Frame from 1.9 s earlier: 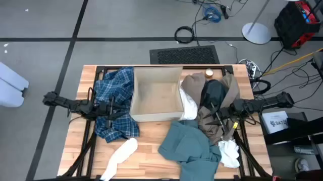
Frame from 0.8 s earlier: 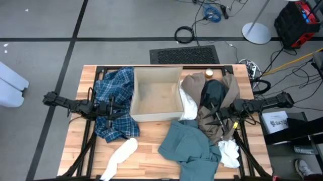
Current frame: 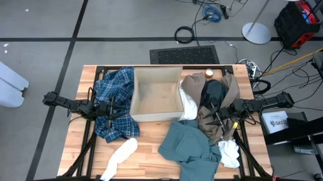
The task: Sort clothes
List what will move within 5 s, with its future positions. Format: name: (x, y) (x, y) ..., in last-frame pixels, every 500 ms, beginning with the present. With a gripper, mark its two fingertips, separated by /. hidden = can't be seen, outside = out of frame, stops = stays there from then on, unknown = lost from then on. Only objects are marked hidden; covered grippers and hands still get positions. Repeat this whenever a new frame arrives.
robot's left gripper: (127, 109)/(127, 115) (127, 109)/(127, 115) (127, 109)/(127, 115) (127, 109)/(127, 115) (127, 109)/(126, 115) (124, 105)/(123, 110) (118, 102)/(116, 108) (128, 105)/(126, 112) (134, 118)/(131, 125) (136, 131)/(133, 137) (136, 147)/(134, 153)
robot's right gripper: (204, 124)/(202, 119) (204, 124)/(202, 119) (204, 124)/(202, 119) (204, 124)/(202, 119) (204, 124)/(202, 119) (209, 116)/(208, 110) (223, 116)/(221, 110) (218, 117)/(217, 111) (199, 110)/(197, 104) (195, 134)/(193, 130) (204, 145)/(202, 141)

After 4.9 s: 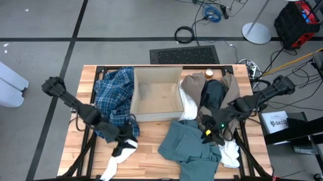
long white sock: (120, 157) (120, 157) (120, 157) (120, 159) (125, 159) (147, 148) (152, 127) (157, 105) (161, 88) (163, 95) (165, 105)
robot's left gripper: (137, 144)/(135, 150) (133, 151)/(132, 156) (135, 141)/(133, 146) (135, 142)/(133, 145) (138, 146)/(138, 146) (151, 139)/(151, 139) (156, 80)/(156, 80) (158, 67)/(158, 67) (162, 83)/(162, 83) (163, 83)/(163, 86) (160, 83)/(161, 89)
robot's right gripper: (203, 144)/(201, 140) (203, 145)/(201, 141) (203, 145)/(201, 141) (203, 145)/(201, 140) (203, 144)/(201, 140) (202, 144)/(200, 139) (203, 144)/(201, 139) (208, 140)/(208, 136) (221, 148)/(222, 145) (230, 157)/(231, 152) (229, 151)/(231, 146)

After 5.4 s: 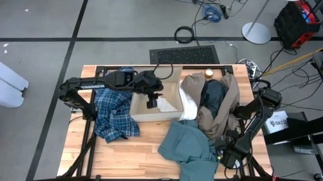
white sock: hidden hidden hidden (200, 138) (194, 135) (191, 133) (190, 132) (186, 131) (180, 115) (174, 100) (167, 90)
robot's left gripper: (162, 89)/(162, 95) (165, 90)/(165, 96) (163, 97)/(161, 104) (173, 119)/(169, 126) (188, 129)/(186, 136) (192, 125)/(191, 132) (191, 123)/(189, 130) (190, 124)/(189, 131) (189, 127)/(189, 127) (184, 114)/(184, 114) (165, 73)/(165, 74)
robot's right gripper: (227, 151)/(228, 147) (227, 155)/(227, 155) (214, 146)/(214, 146) (201, 136)/(201, 136) (198, 132)/(198, 132) (192, 130)/(192, 130) (191, 128)/(191, 128) (187, 125)/(187, 125) (188, 126)/(189, 125) (201, 137)/(201, 130) (204, 138)/(205, 132)

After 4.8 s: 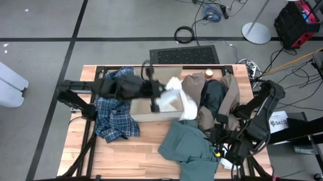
white sock: (171, 90) (161, 88) (154, 90) (161, 97) (164, 100) (164, 100) (164, 100) (164, 100) (164, 100) (164, 100) hidden
white sock: (229, 157) (229, 157) (229, 157) (229, 157) (229, 157) (229, 157) hidden hidden (229, 157) (216, 143) (206, 133)
robot's left gripper: (172, 84)/(172, 85) (162, 77)/(162, 78) (159, 85)/(159, 86) (160, 89)/(160, 93) (164, 91)/(164, 97) (168, 97)/(167, 103) (168, 97)/(167, 102) (167, 98)/(166, 104) (167, 98)/(166, 104) (167, 103)/(166, 109) (176, 120)/(172, 126)
robot's right gripper: (204, 138)/(205, 131) (208, 142)/(209, 137) (215, 150)/(217, 145) (225, 158)/(228, 153) (229, 161)/(232, 157) (227, 160)/(230, 156) (225, 163)/(227, 158) (224, 161)/(226, 156) (227, 154)/(227, 154) (225, 145)/(225, 145) (209, 135)/(209, 135)

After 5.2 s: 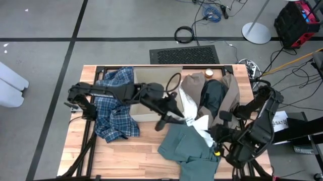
white sock: (202, 129) (197, 129) (195, 129) (194, 129) (193, 129) (182, 109) (165, 76) (159, 79) (156, 95) (156, 97) (155, 98)
robot's left gripper: (184, 117)/(182, 124) (189, 120)/(187, 127) (189, 123)/(187, 130) (190, 127)/(189, 129) (189, 126)/(189, 126) (183, 106)/(183, 106) (162, 60)/(162, 60) (156, 79)/(156, 80) (156, 86)/(156, 87) (151, 86)/(151, 91) (146, 93)/(146, 99)
robot's right gripper: (206, 130)/(206, 130) (199, 131)/(199, 131) (199, 130)/(199, 130) (195, 129)/(195, 129) (198, 129)/(198, 126) (201, 126)/(202, 121) (199, 120)/(201, 115) stops

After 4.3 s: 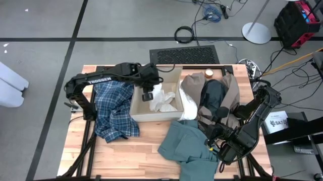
white shirt: (188, 103) (188, 103) (188, 103) (188, 103) (188, 103) (188, 103) (187, 106) (183, 126) (182, 129) stops
robot's left gripper: (153, 86)/(153, 89) (148, 87)/(149, 92) (142, 107)/(142, 113) (149, 118)/(149, 125) (150, 118)/(149, 125) (149, 118)/(148, 125) (149, 118)/(149, 125) (160, 116)/(160, 124) (171, 115)/(171, 127) (180, 107)/(181, 123) (188, 114)/(187, 129)
robot's right gripper: (199, 120)/(201, 115) (201, 122)/(203, 117) (199, 119)/(201, 114) (192, 114)/(193, 110) (187, 110)/(188, 107) (193, 112)/(193, 112) (193, 107)/(193, 107) (195, 106)/(195, 106) (189, 113)/(189, 113) (188, 114)/(188, 114) (186, 115)/(186, 115)

